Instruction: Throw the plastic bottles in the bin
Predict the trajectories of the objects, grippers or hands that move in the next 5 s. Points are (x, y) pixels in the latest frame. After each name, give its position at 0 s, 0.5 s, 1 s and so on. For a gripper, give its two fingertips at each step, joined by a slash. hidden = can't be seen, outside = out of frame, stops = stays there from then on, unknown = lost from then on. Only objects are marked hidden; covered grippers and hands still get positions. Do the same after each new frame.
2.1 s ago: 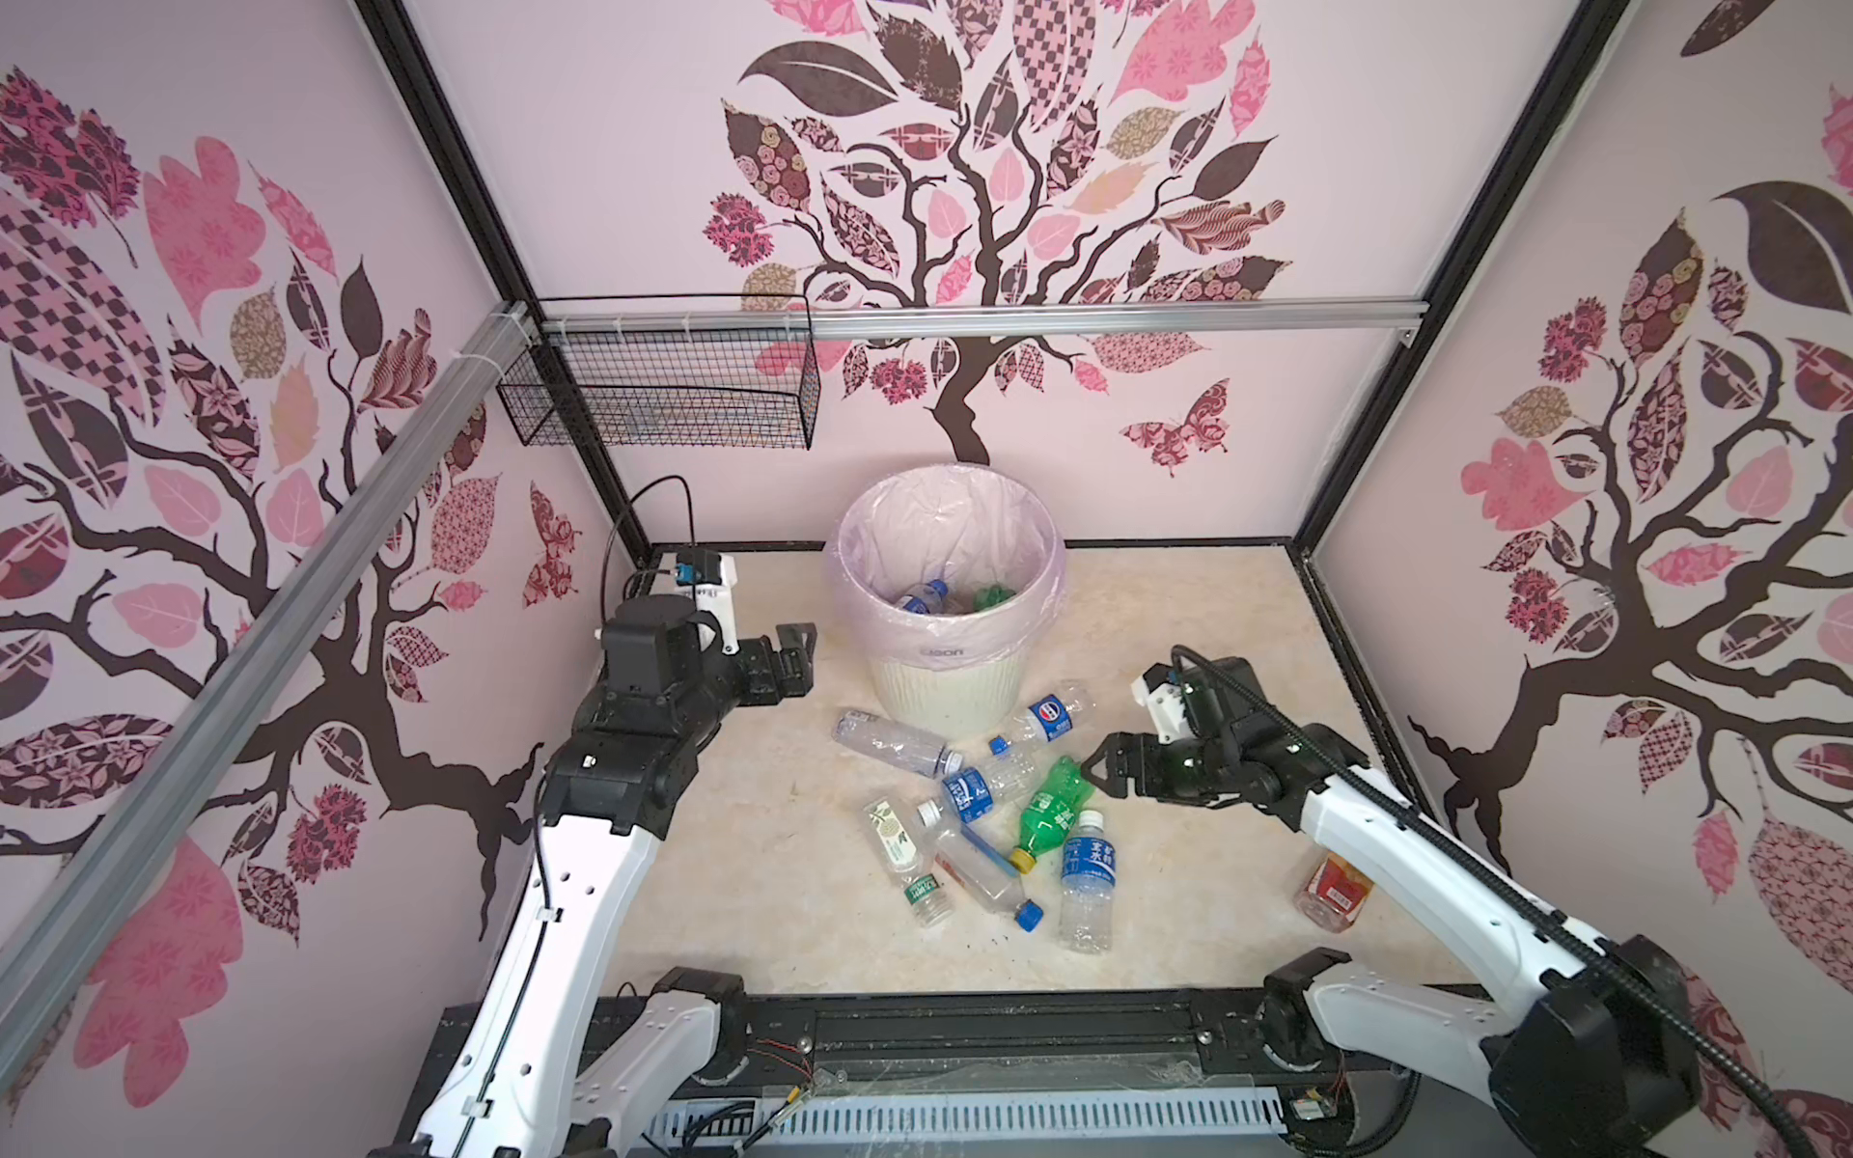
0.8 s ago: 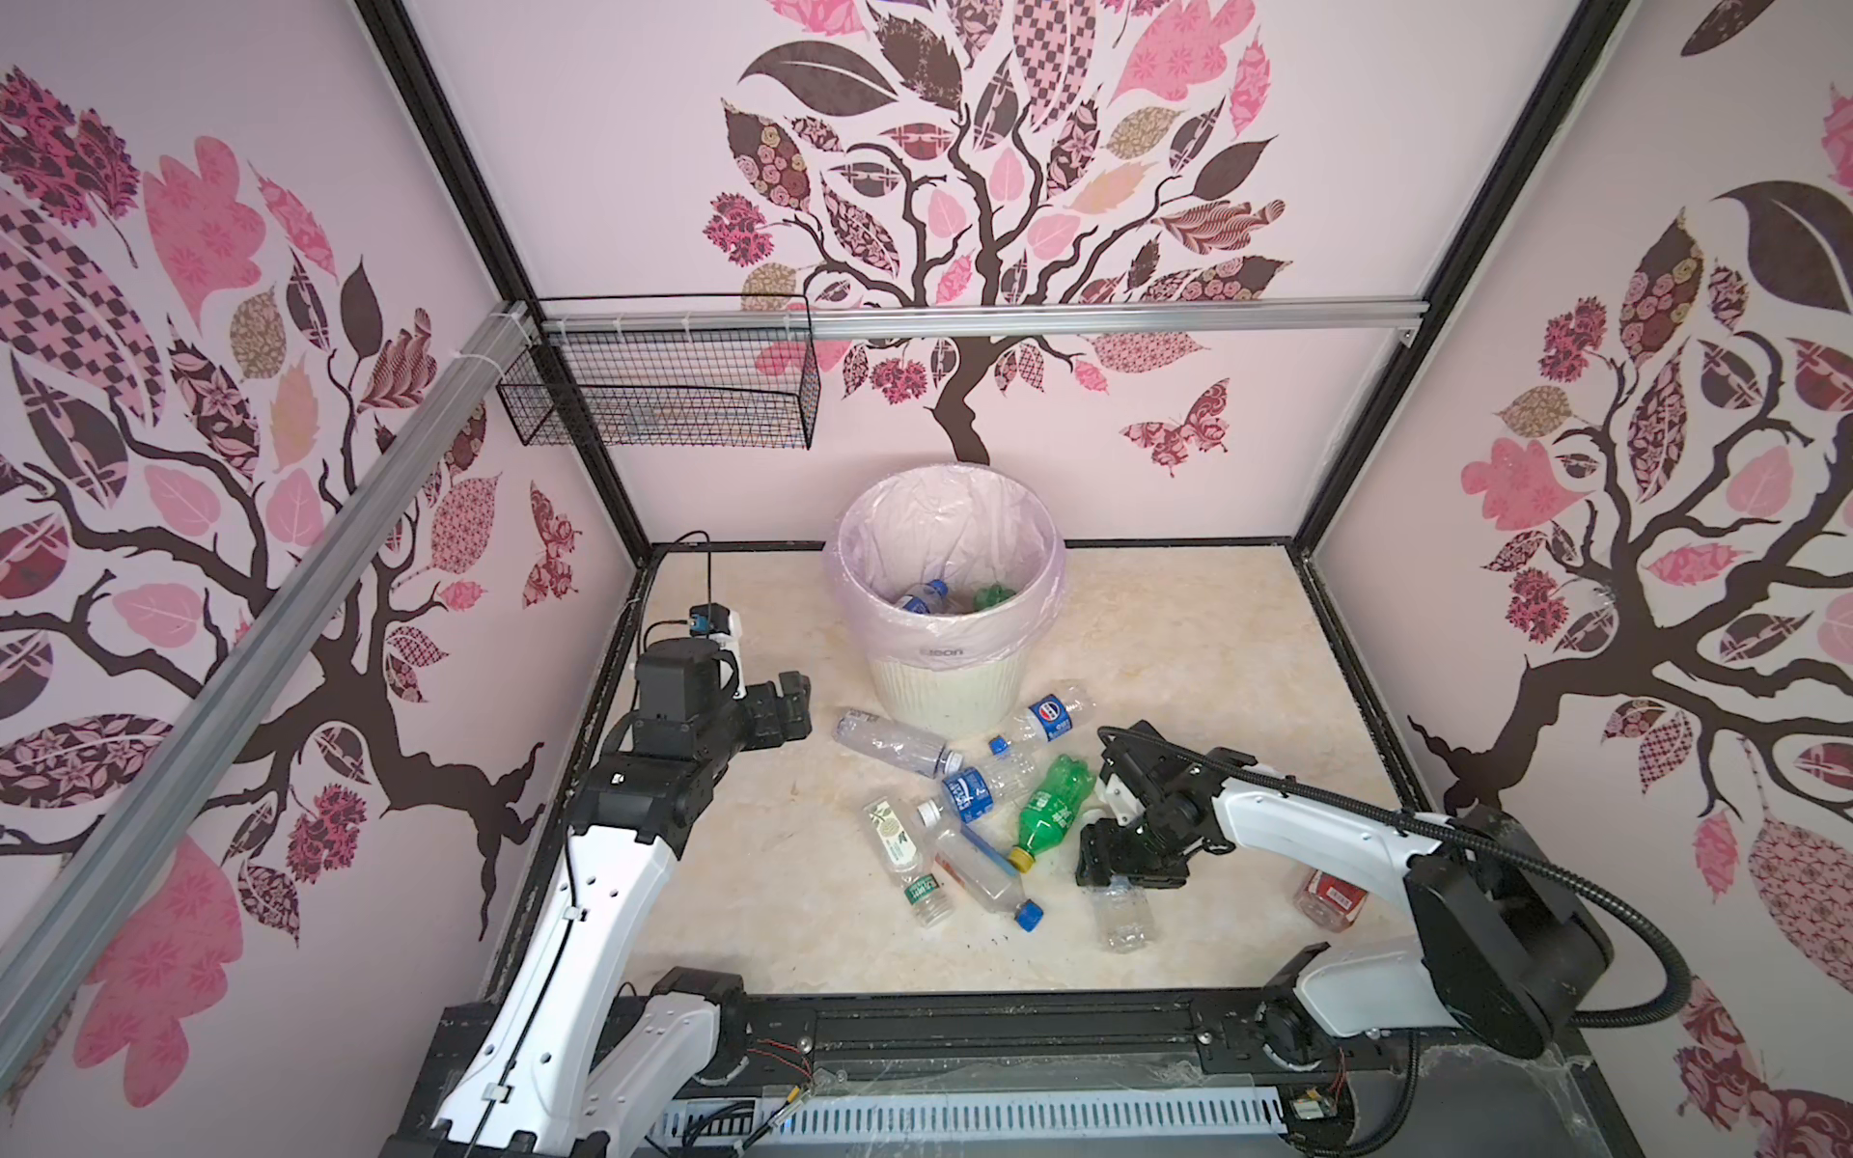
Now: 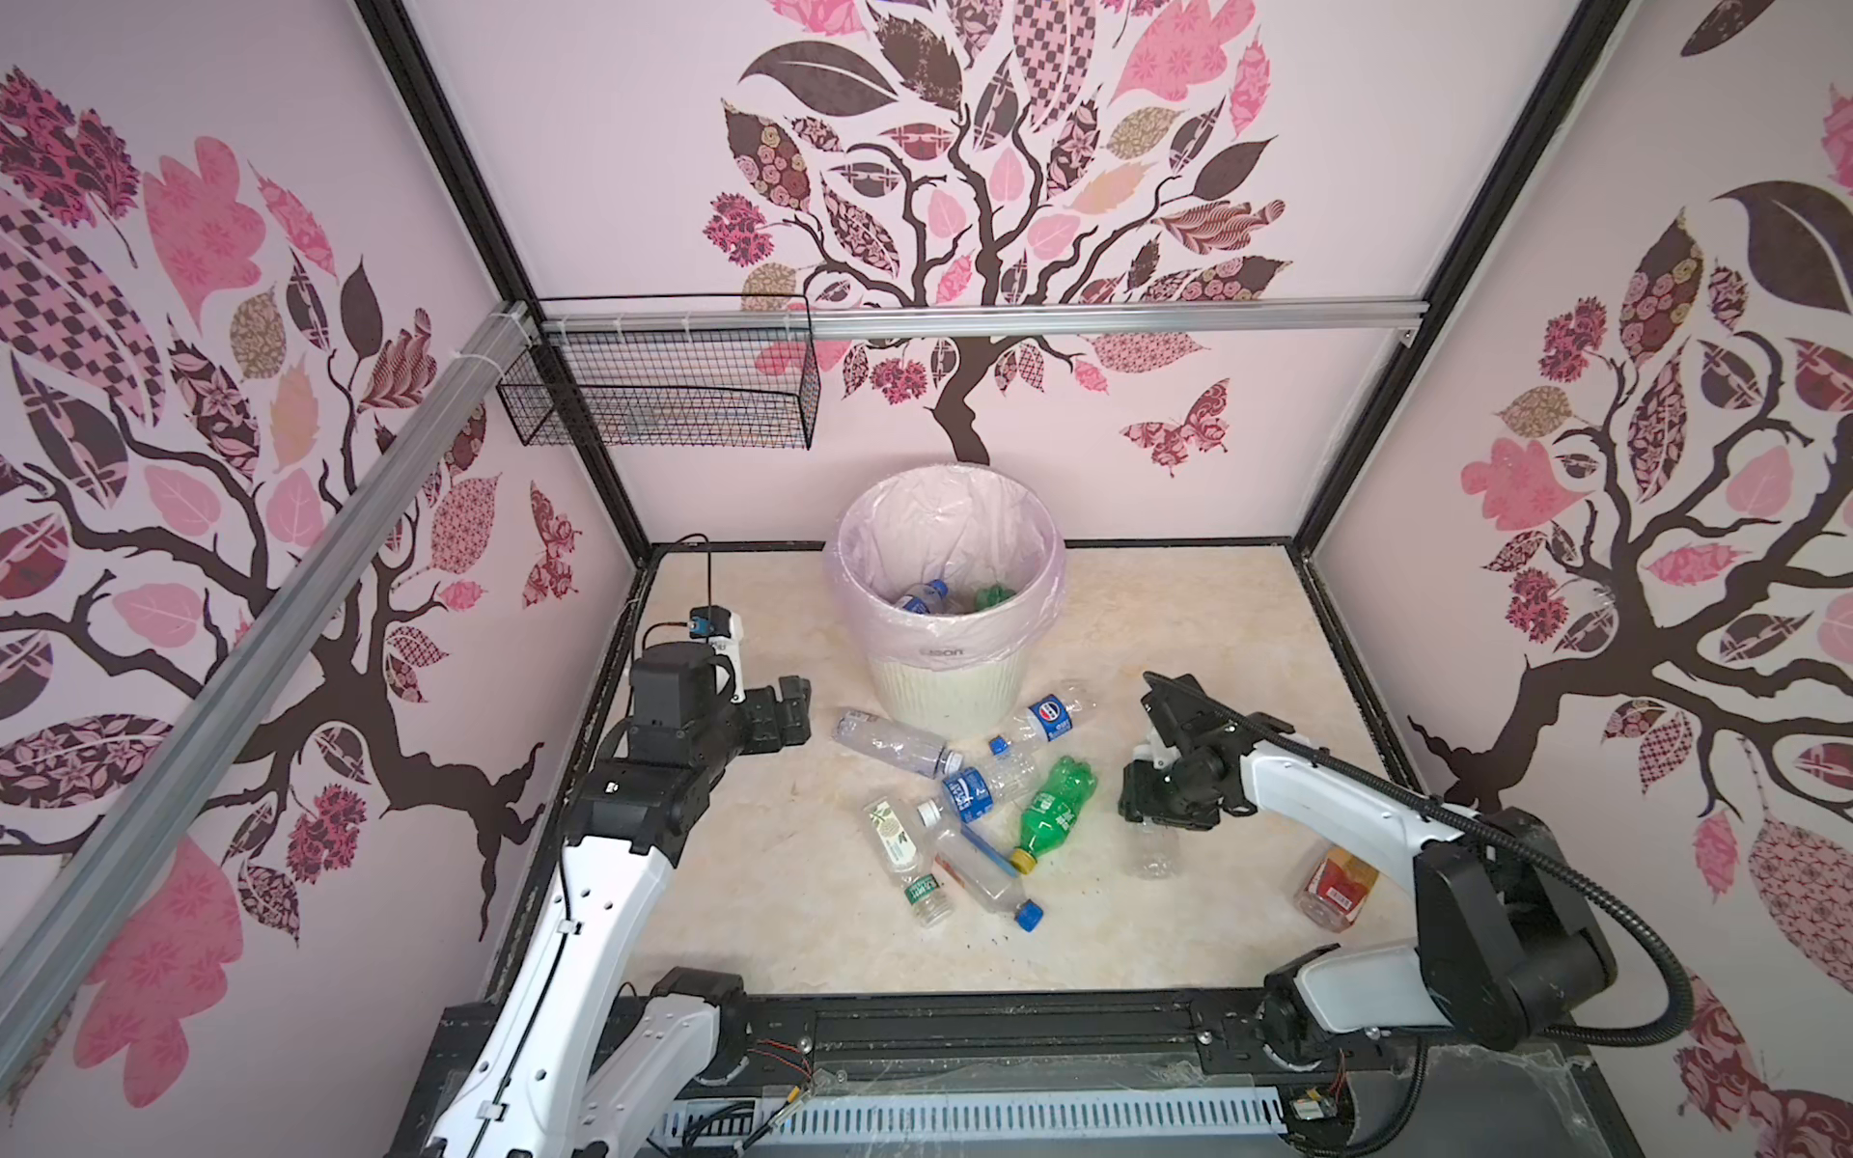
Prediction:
blue-label bottle with white cap: (1149, 811) (1161, 683) (1183, 620) (1169, 589) (1065, 520) (976, 574) (941, 596) stops
right gripper: (1132, 764)/(1123, 813) (1138, 651)/(1129, 695) (1160, 608)/(1161, 656) (1141, 578)/(1155, 635) (1096, 506)/(1111, 559) (1159, 539)/(1159, 588) (1235, 615)/(1218, 660) (1276, 703)/(1253, 740) (1308, 742)/(1289, 776) (1293, 798)/(1337, 868) (1274, 818)/(1325, 891)

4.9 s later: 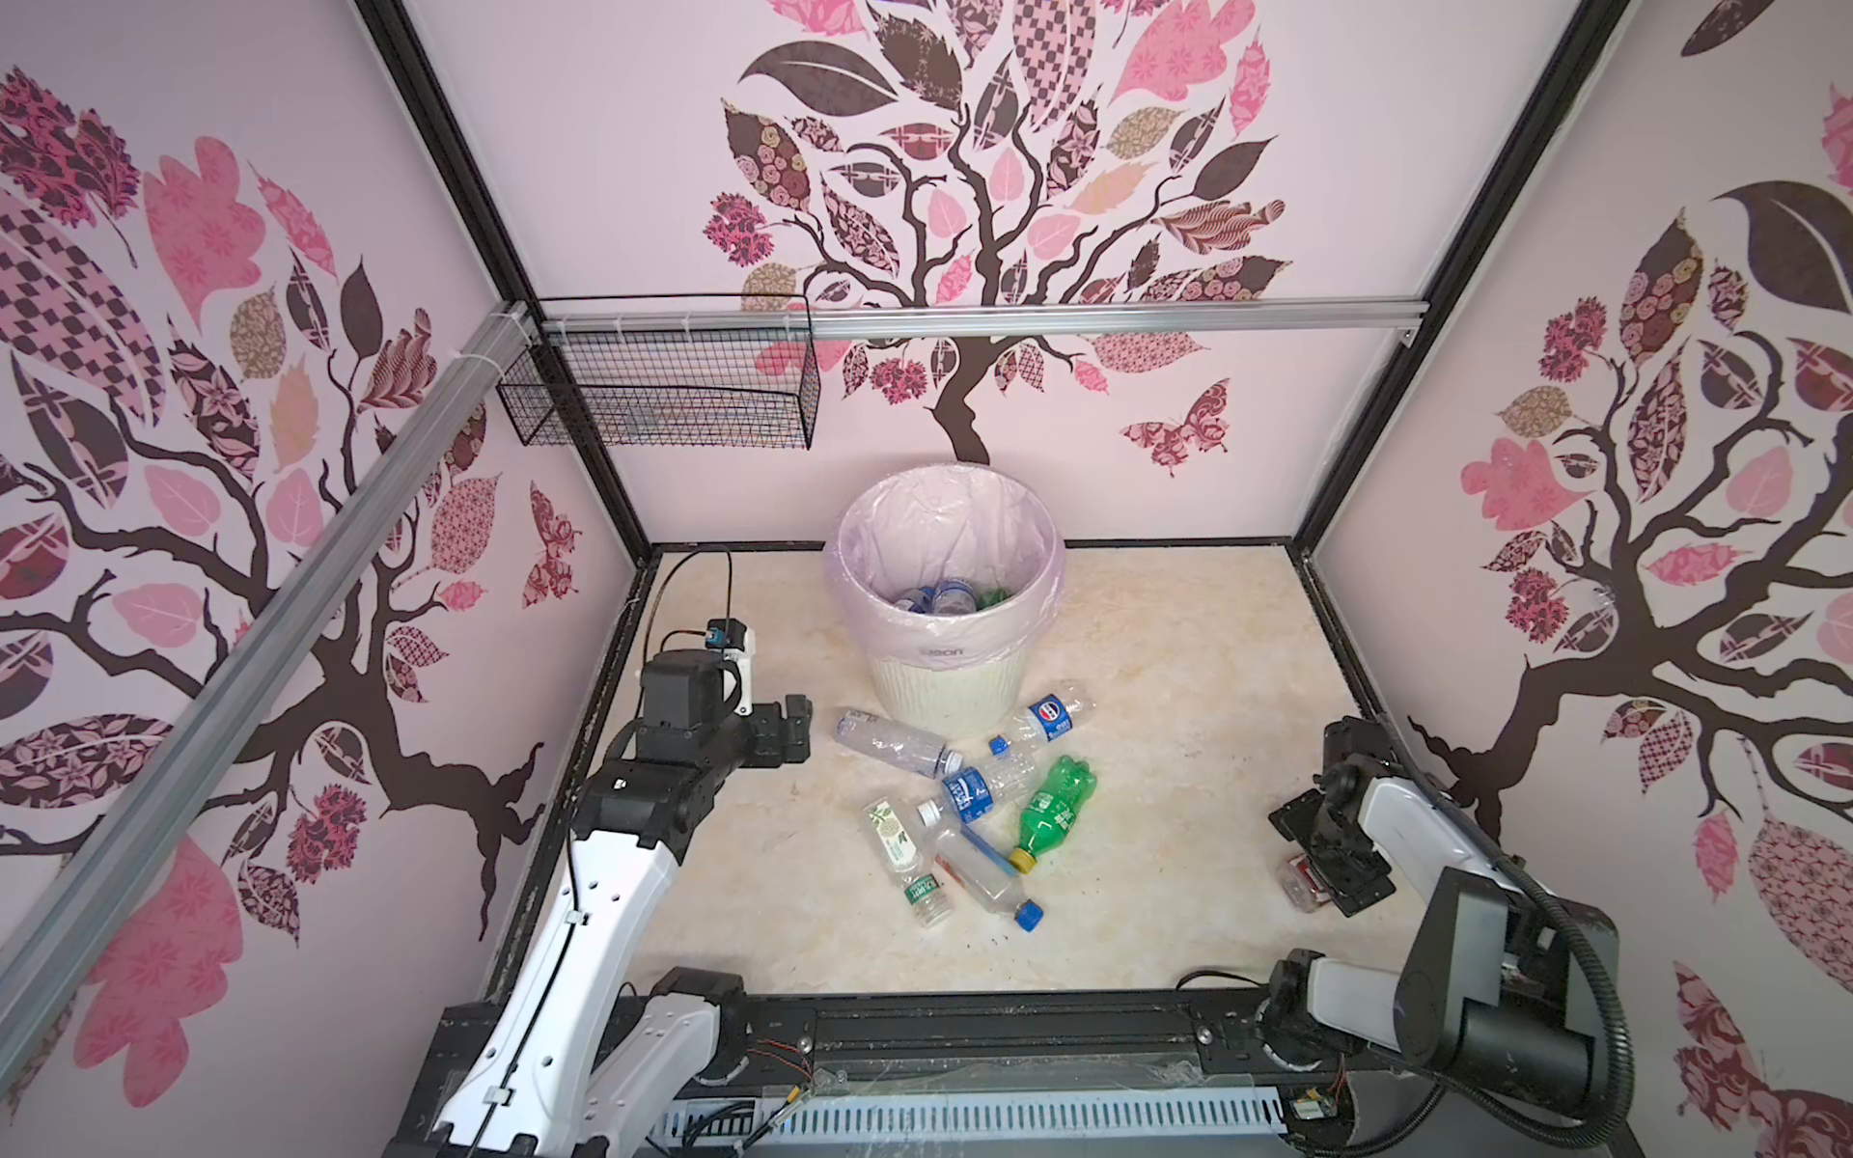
amber bottle with red label: (1323, 866) (1314, 848) (1303, 829) (1286, 780) (1248, 683) (1236, 605) (1236, 593) (1191, 554) (1060, 554) (909, 582) (909, 582)
left gripper: (811, 698)/(808, 753) (808, 700)/(808, 755) (808, 701)/(808, 756) (808, 700)/(808, 756) (811, 698)/(808, 756) (814, 698)/(811, 753) (814, 695)/(814, 750) (814, 693)/(812, 750) (814, 699)/(810, 757) (819, 709)/(814, 767) (869, 738)/(857, 790)
right gripper: (1274, 819)/(1326, 895) (1276, 813)/(1322, 877) (1273, 801)/(1315, 858) (1264, 758)/(1299, 809) (1231, 666)/(1265, 715) (1213, 602)/(1251, 643) (1210, 596)/(1248, 640) (1165, 558)/(1203, 604) (1073, 526)/(1112, 570) (999, 521)/(1037, 562) (1126, 588)/(1149, 634)

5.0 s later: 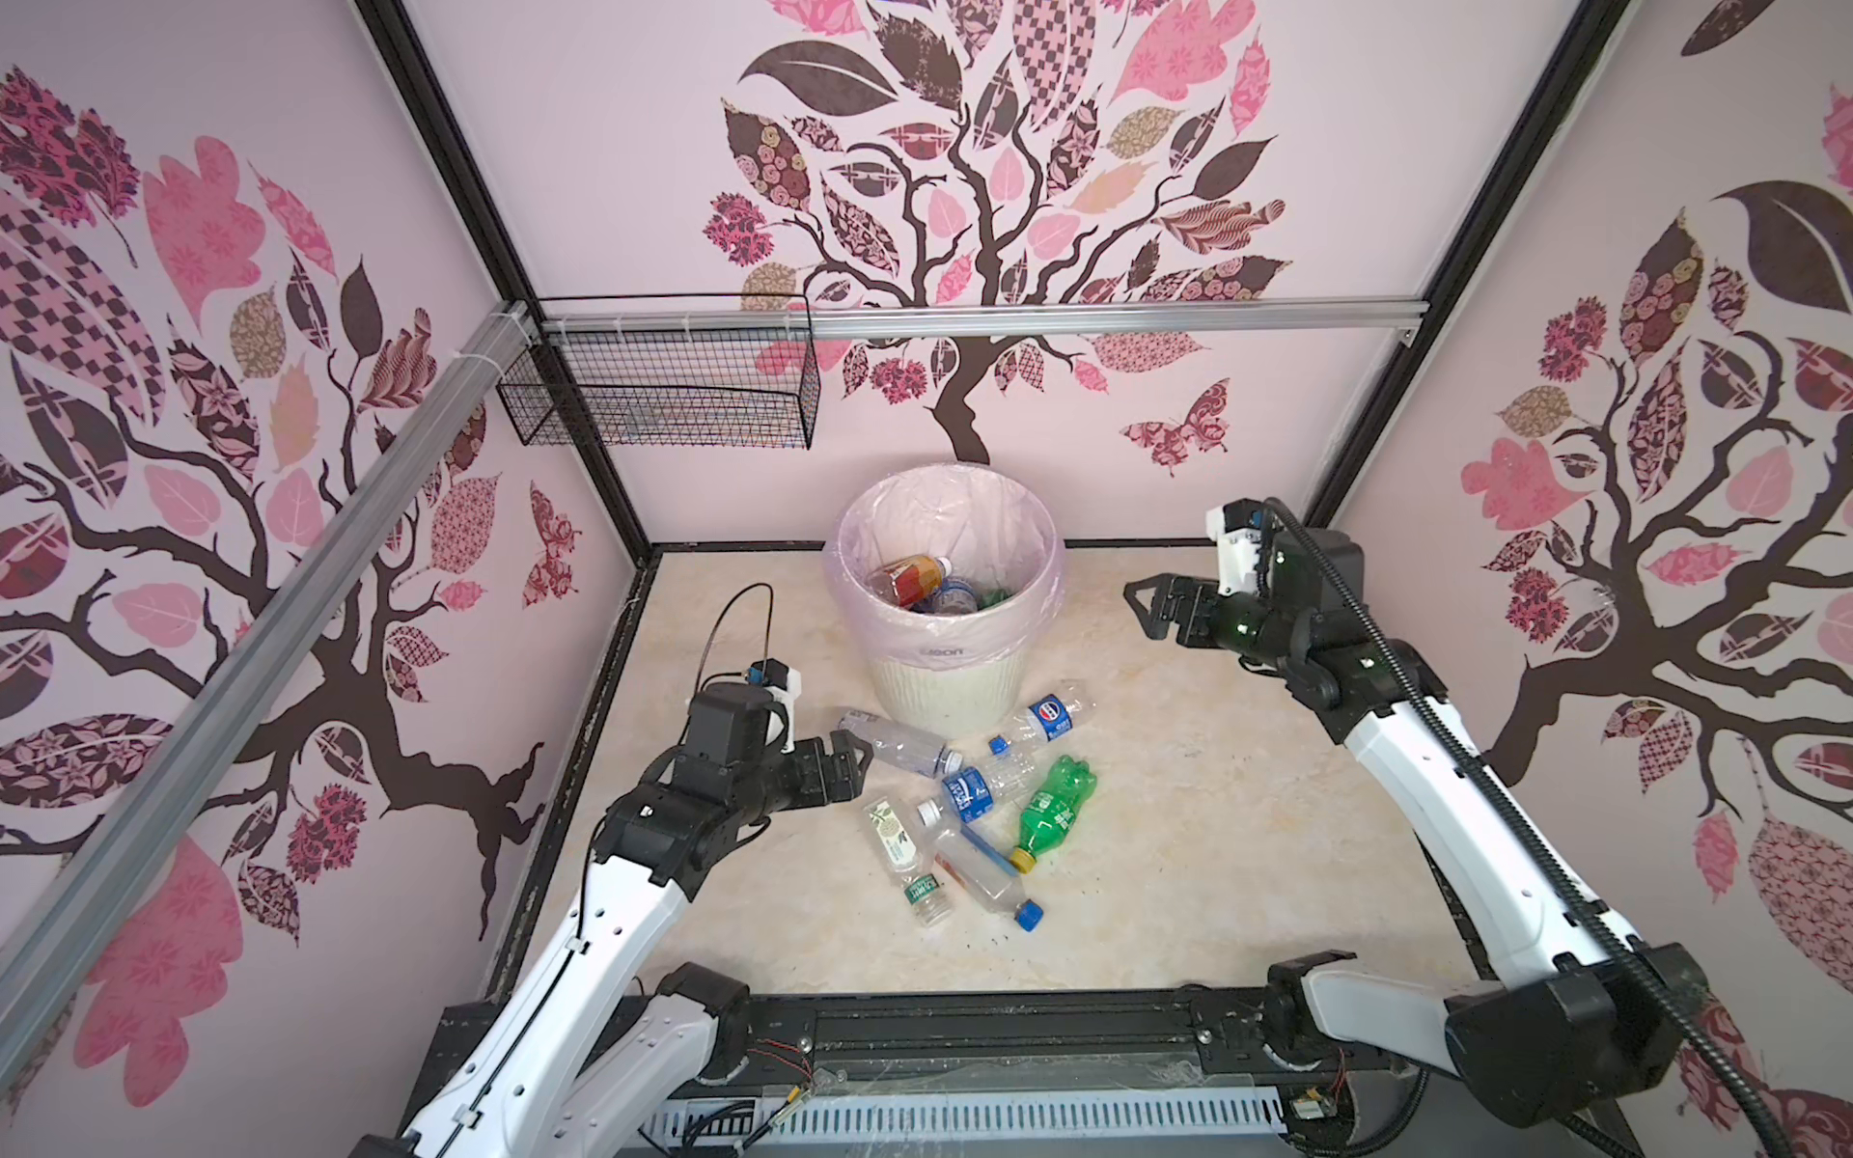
bottle with white and green label: (903, 854) (903, 854) (906, 857) (889, 859) (865, 858) (813, 786) (801, 728) (863, 628) (930, 569) stops
left gripper: (869, 738)/(857, 790) (910, 802)/(911, 852) (922, 806)/(925, 855) (914, 812)/(911, 862) (895, 818)/(888, 865) (843, 746)/(842, 810) (832, 693)/(826, 773) (894, 603)/(878, 680) (929, 536)/(919, 605) (850, 582)/(852, 647) (774, 656)/(786, 714)
right gripper: (1126, 588)/(1149, 634) (1119, 613)/(1142, 660) (1115, 619)/(1138, 665) (1117, 627)/(1138, 673) (1120, 630)/(1140, 677) (1126, 635)/(1145, 681) (1129, 641)/(1147, 687) (1126, 646)/(1145, 691) (1120, 666)/(1142, 708) (1102, 709)/(1103, 749) (1072, 749)/(1058, 791)

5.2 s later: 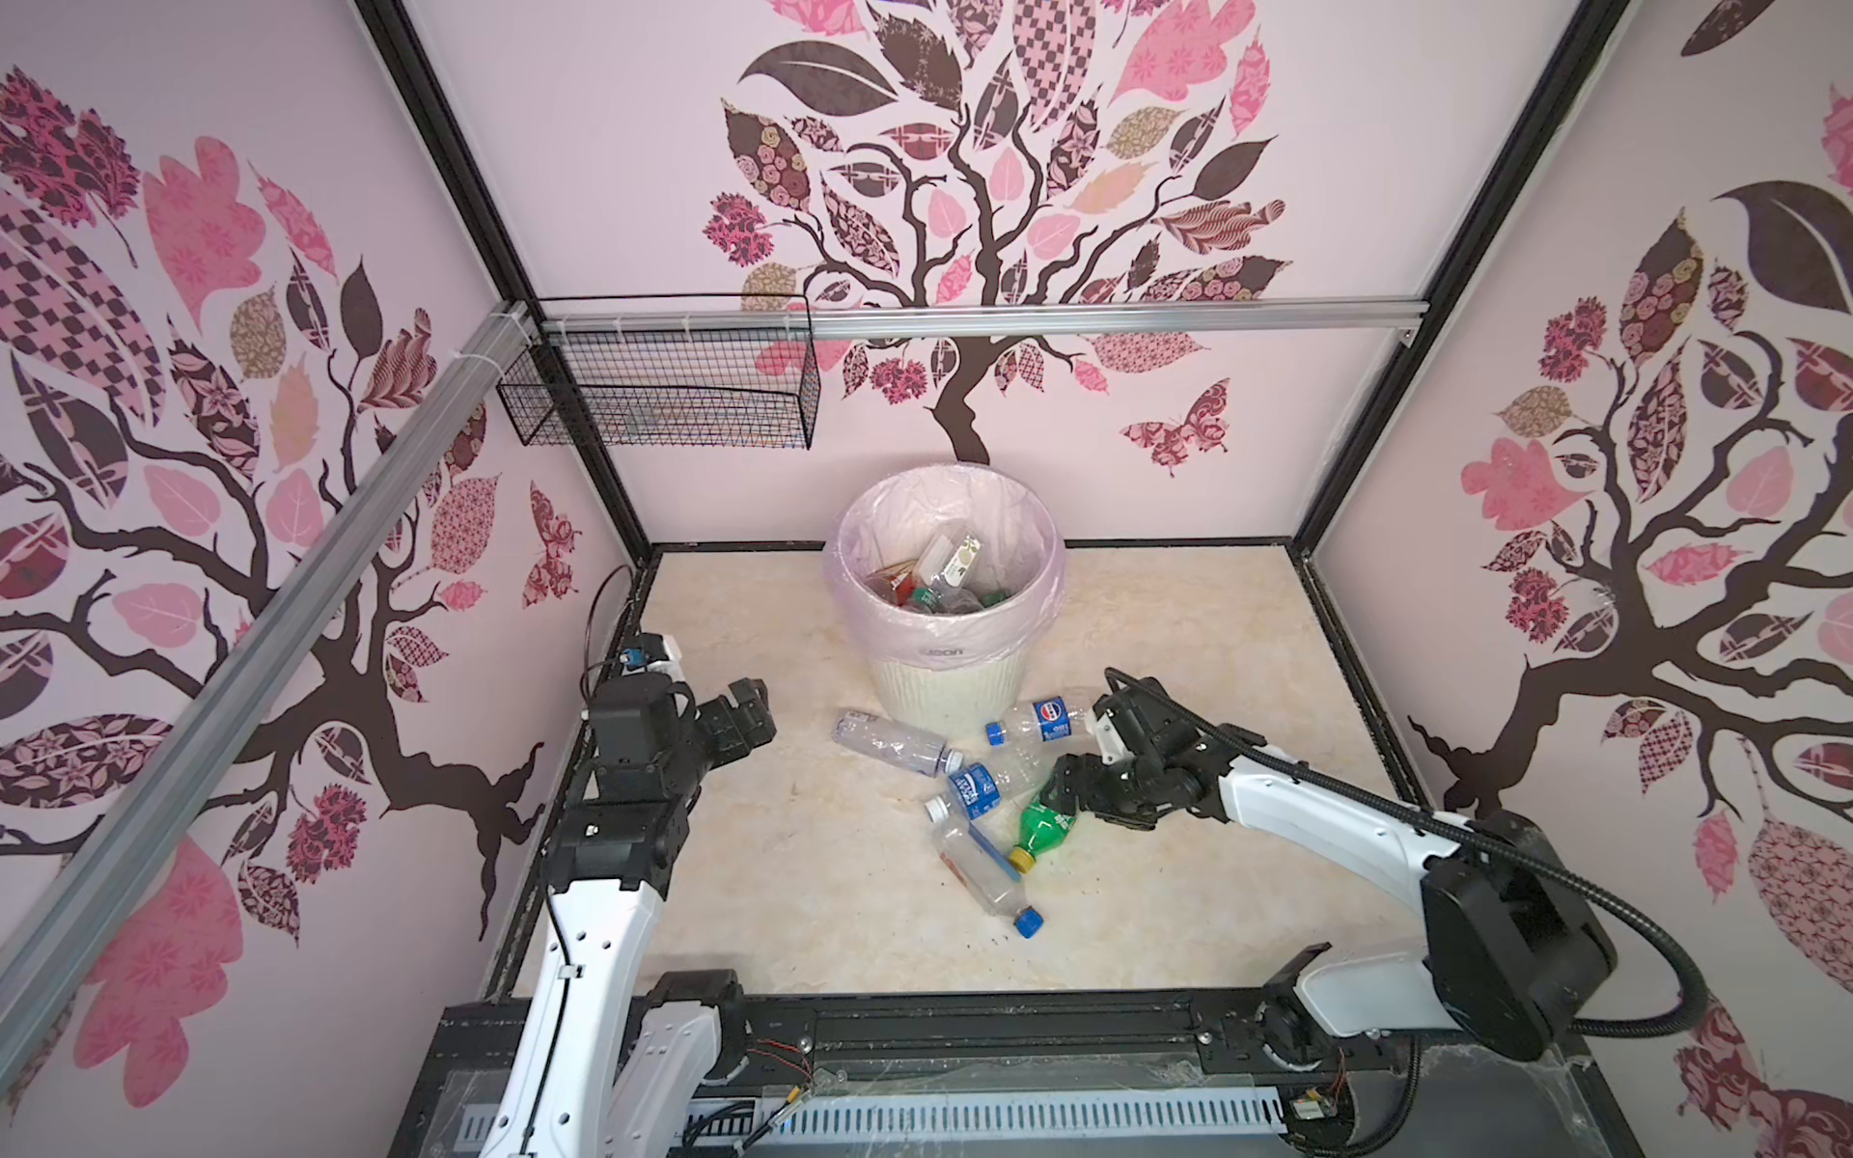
green bottle with yellow cap: (1054, 811) (1068, 811) (1090, 788) (1113, 744) (1129, 669) (1141, 646) (1038, 576) (917, 565) (889, 582) stops
left gripper: (759, 680)/(773, 735) (761, 680)/(773, 735) (763, 683)/(774, 738) (766, 687)/(777, 742) (770, 689)/(779, 744) (773, 689)/(782, 744) (785, 695)/(789, 750) (811, 705)/(803, 755) (828, 703)/(826, 746) (832, 697)/(851, 738) (844, 696)/(865, 734)
right gripper: (1060, 761)/(1045, 805) (1054, 770)/(1045, 813) (1074, 753)/(1069, 798) (1093, 720)/(1096, 765) (1100, 663)/(1123, 712) (1109, 643)/(1138, 701) (1026, 554)/(1062, 604) (987, 529)/(1023, 574) (1060, 584)/(1092, 640) (1092, 609)/(1115, 667) (1095, 611)/(1117, 670)

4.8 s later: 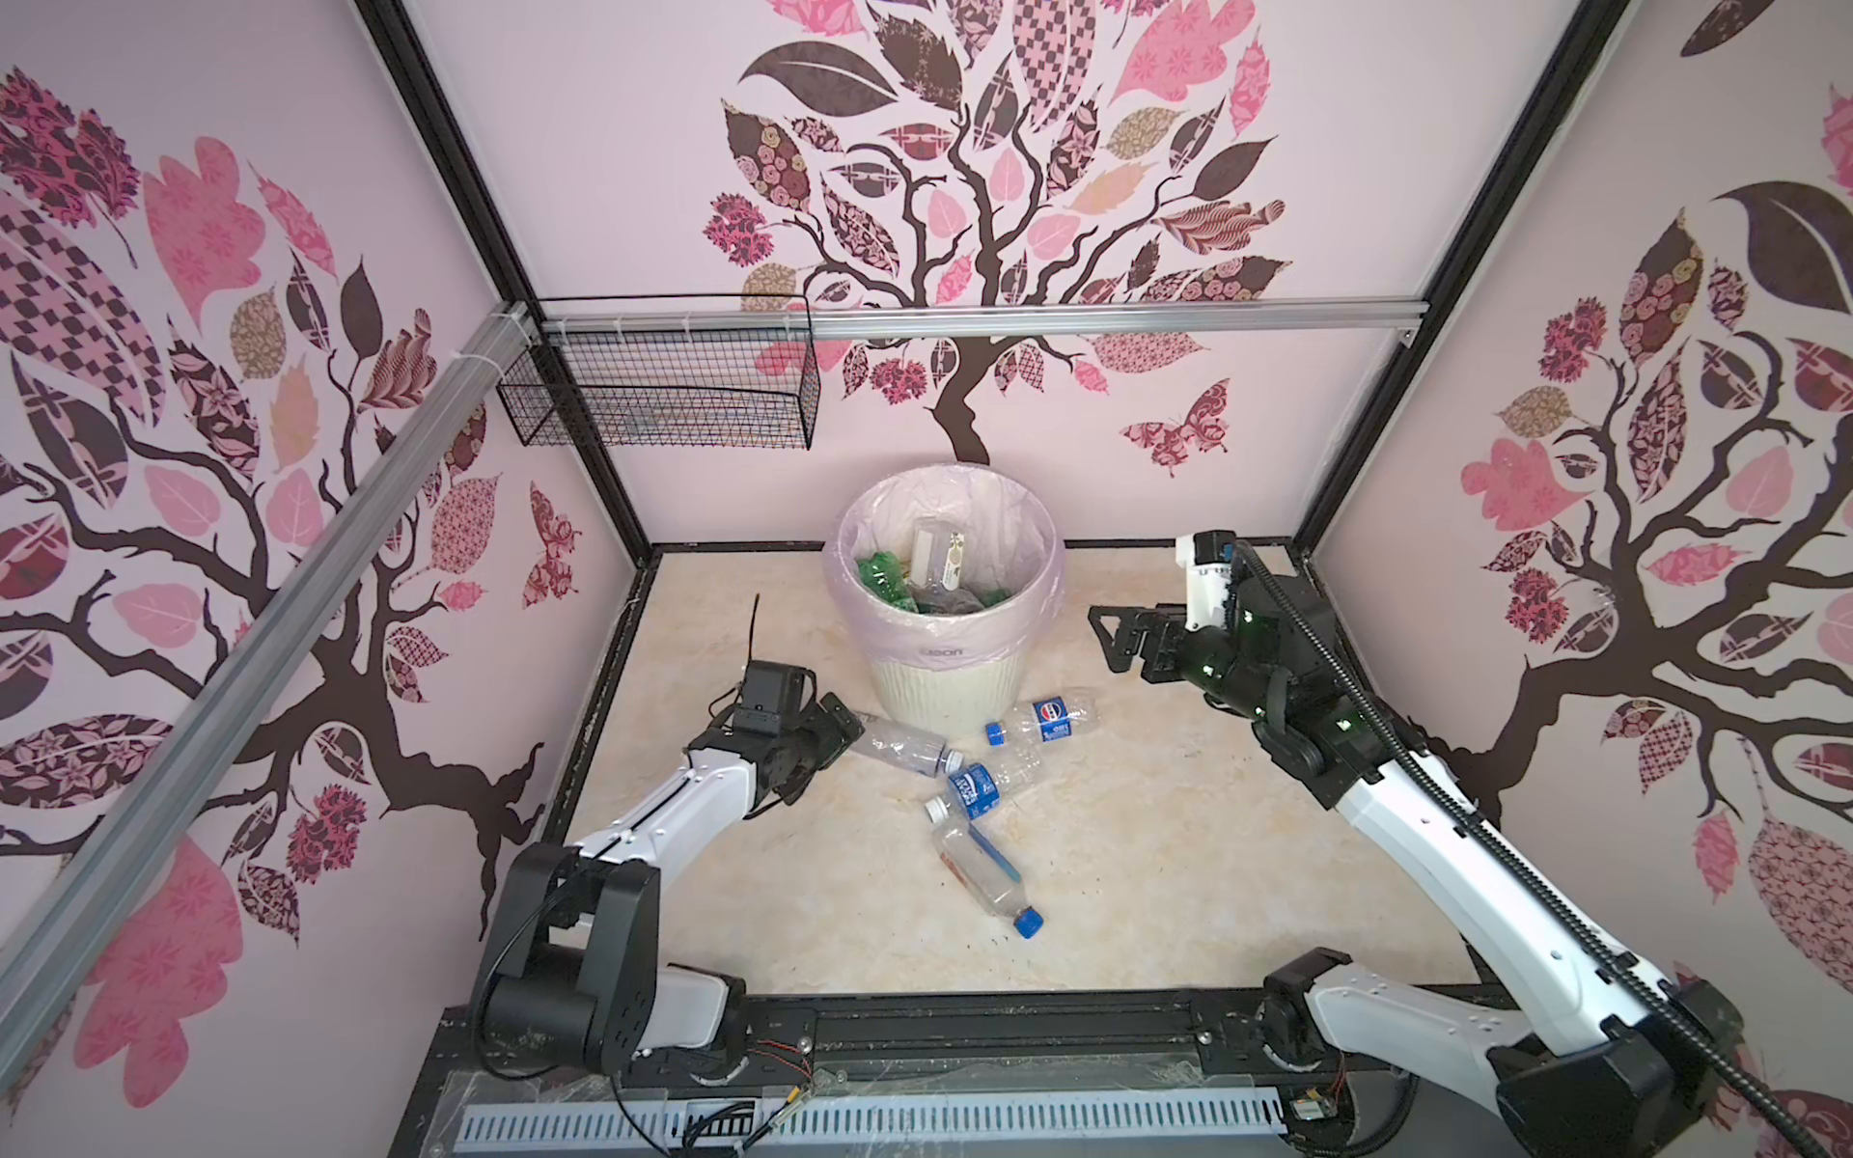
clear bottle with white cap: (895, 741) (895, 741) (904, 746) (902, 759) (865, 776) (843, 804) (838, 824) (837, 828) (836, 829) (826, 803) (802, 721)
blue-label bottle with white cap: (990, 782) (990, 782) (991, 786) (996, 807) (996, 833) stops
left gripper: (837, 695)/(860, 732) (854, 698)/(871, 735) (866, 703)/(865, 746) (861, 714)/(854, 756) (821, 721)/(827, 760) (810, 727)/(824, 768) (838, 731)/(850, 776) (848, 747)/(859, 796) (853, 771)/(858, 821) (843, 753)/(847, 806) (819, 698)/(825, 756)
right gripper: (1092, 611)/(1115, 669) (1100, 611)/(1121, 672) (1100, 610)/(1121, 673) (1097, 620)/(1121, 681) (1097, 622)/(1121, 682) (1097, 626)/(1121, 685) (1097, 630)/(1121, 689) (1097, 633)/(1121, 694) (1097, 640)/(1120, 699) (1097, 653)/(1117, 707) (1094, 660)/(1115, 712)

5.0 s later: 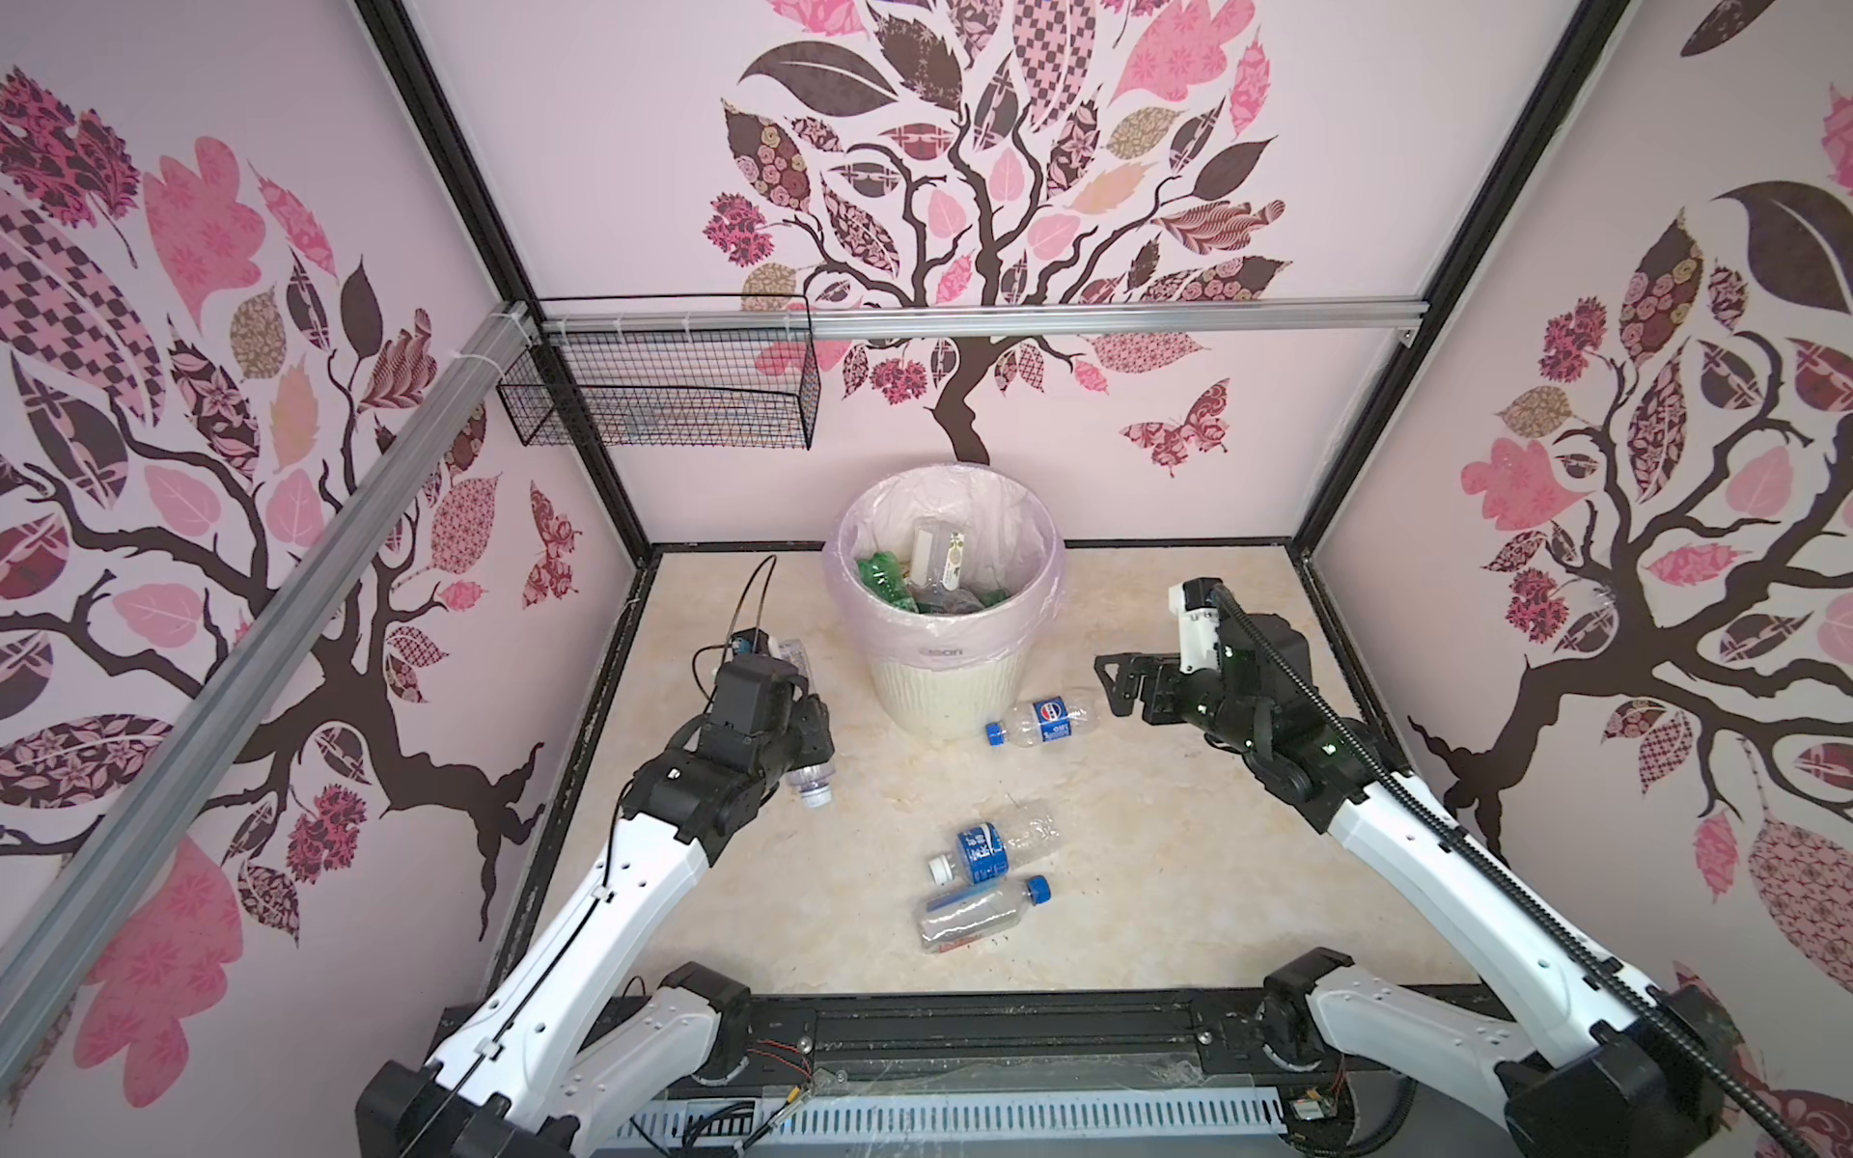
clear bottle with white cap: (802, 721) (773, 661) (833, 550) (898, 512) (941, 556) stops
small Pepsi bottle with blue cap: (1045, 718) (1045, 718) (1045, 718) (1045, 718) (1045, 718) (1045, 718) (1045, 718) (1057, 706) (1075, 705) (1099, 706) (1140, 645)
left gripper: (819, 698)/(825, 756) (808, 650)/(806, 725) (870, 544)/(856, 618) (899, 485)/(884, 552) (837, 533)/(834, 598) (792, 662)/(795, 727) (788, 696)/(793, 760) stops
right gripper: (1094, 660)/(1115, 712) (1092, 665)/(1114, 717) (1092, 675)/(1113, 725) (1094, 686)/(1112, 734) (1090, 685)/(1093, 731) (1070, 678)/(1057, 720) (1056, 680)/(1042, 718) (1052, 667)/(1039, 704) (1059, 666)/(1049, 706) (1080, 671)/(1073, 711) (1122, 625)/(1122, 674)

